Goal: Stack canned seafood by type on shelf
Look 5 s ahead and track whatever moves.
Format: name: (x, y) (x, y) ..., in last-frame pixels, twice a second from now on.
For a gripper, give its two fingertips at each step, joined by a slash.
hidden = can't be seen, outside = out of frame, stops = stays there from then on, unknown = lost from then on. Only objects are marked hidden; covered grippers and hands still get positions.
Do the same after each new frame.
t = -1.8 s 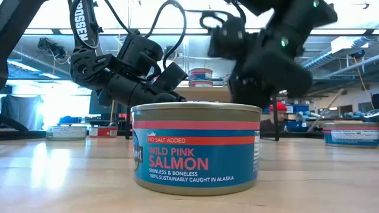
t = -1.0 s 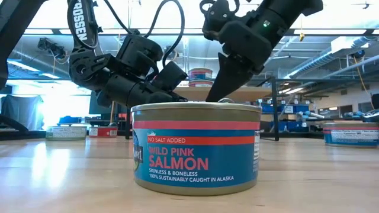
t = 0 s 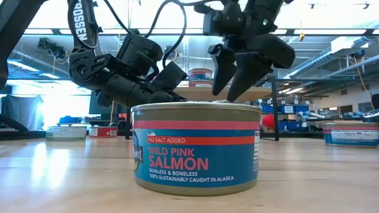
green-labelled seafood can: (223, 120) (222, 120) (221, 117) (220, 111) hidden hidden hidden hidden hidden hidden hidden
robot's left gripper: (212, 130)/(212, 130) (212, 130)/(212, 130) (211, 120)/(211, 120) (177, 96)/(176, 96) (171, 101)/(171, 101) (197, 113)/(197, 113) (204, 127)/(204, 127) (204, 131)/(204, 131) (201, 137)/(201, 137) (199, 133)/(199, 133) (172, 104)/(172, 104)
robot's right gripper: (230, 101)/(215, 95) (229, 107)/(215, 103) (227, 106)/(220, 104) (217, 90)/(212, 89) (232, 95)/(228, 96) (238, 131)/(237, 131) (231, 135)/(230, 135) (221, 123)/(221, 123) (213, 105)/(213, 105) (218, 90)/(219, 89) (213, 95)/(225, 96)

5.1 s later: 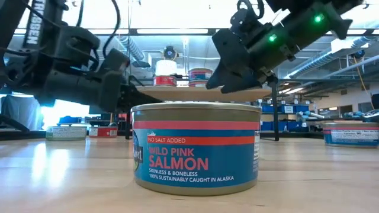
green-labelled seafood can: hidden hidden hidden hidden hidden hidden (213, 71) (218, 72) (226, 74) (234, 75) (237, 77)
robot's left gripper: (165, 104)/(165, 104) (156, 97)/(156, 97) (155, 100)/(155, 100) (155, 99)/(155, 99) (155, 100)/(155, 100) (155, 100)/(155, 100) (156, 93)/(156, 93) (158, 88)/(157, 88) stops
robot's right gripper: (207, 89)/(222, 93) (189, 95)/(210, 98) (174, 114)/(197, 115) (177, 120)/(197, 123) (182, 121)/(193, 122) (175, 118)/(185, 117) (195, 88)/(205, 87) (233, 42)/(241, 45) (233, 60)/(239, 65) (232, 69)/(239, 74) (232, 70)/(242, 75)

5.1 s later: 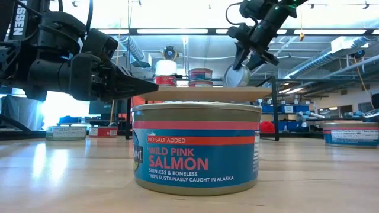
green-labelled seafood can: (237, 77) (235, 77) (238, 79) (238, 83) stops
robot's left gripper: (158, 88)/(158, 88) (158, 88)/(158, 88) (158, 89)/(158, 89) (158, 89)/(158, 89) (158, 89)/(158, 89) (158, 89)/(158, 89) (156, 84)/(156, 83) (142, 63)/(141, 63) (130, 40)/(130, 40) (117, 40)/(116, 40) (137, 25)/(136, 25)
robot's right gripper: (233, 70)/(242, 75) (231, 69)/(239, 75) (235, 75)/(245, 80) (236, 75)/(250, 82) (238, 74)/(242, 75) (242, 82)/(242, 82) (239, 69)/(240, 69) (239, 34)/(239, 34) (243, 37)/(243, 37) (264, 35)/(264, 37) (311, 94)/(314, 93)

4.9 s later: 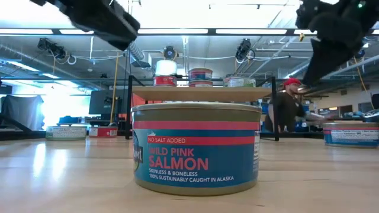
blue and pink salmon can: (352, 134) (353, 134) (346, 134) (322, 129) (296, 118) (272, 122) (267, 122) (264, 122) (261, 122) (261, 122) (265, 123)
robot's left gripper: (134, 37)/(133, 37) (134, 33)/(133, 33) (134, 40)/(134, 39) (135, 40)/(135, 40) (136, 39)/(135, 39) (136, 39)/(135, 38) (135, 40)/(135, 39) (135, 41)/(135, 40) (133, 46)/(133, 46) stops
robot's right gripper: (304, 84)/(307, 84) (327, 115)/(331, 113) (334, 131)/(337, 129) (304, 109)/(305, 109) (279, 91)/(279, 91) (274, 87)/(274, 87) (270, 63)/(271, 74) (269, 92)/(278, 95) (254, 90)/(273, 96) (249, 91)/(268, 99) (265, 106)/(282, 106)

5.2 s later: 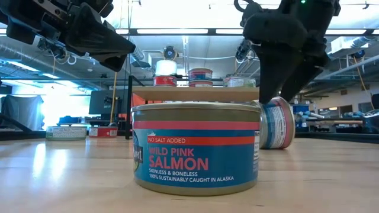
blue and pink salmon can: (267, 123) (262, 123) (256, 123) (228, 121) (221, 121) (220, 121) (217, 114) (209, 96) (200, 79) (198, 73) (200, 75)
robot's left gripper: (133, 47)/(132, 47) (132, 49)/(132, 48) (132, 49)/(131, 49) (132, 50)/(132, 49) (135, 52)/(134, 52) (129, 71)/(129, 70) stops
robot's right gripper: (264, 104)/(283, 105) (257, 114)/(276, 110) (267, 114)/(274, 108) (241, 78)/(242, 76) (241, 73)/(244, 72) (225, 103)/(233, 101) (223, 115)/(232, 115) (219, 109)/(224, 112) (194, 61)/(202, 67) (198, 66)/(206, 73) (198, 67)/(211, 77)

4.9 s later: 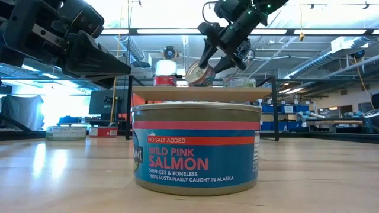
robot's left gripper: (129, 70)/(129, 69) (129, 70)/(129, 70) (129, 70)/(128, 69) (126, 69)/(126, 68) (125, 68)/(124, 67) (133, 62)/(133, 62) (111, 46)/(111, 45) (87, 79)/(87, 79) (91, 91)/(91, 91) (91, 111)/(91, 111) (94, 119)/(93, 120)
robot's right gripper: (199, 67)/(209, 75) (201, 69)/(215, 79) (203, 70)/(212, 77) (201, 68)/(211, 77) (201, 68)/(217, 81) (209, 42)/(220, 53) (209, 48)/(209, 49) (218, 35)/(219, 36) (227, 22)/(227, 22) stops

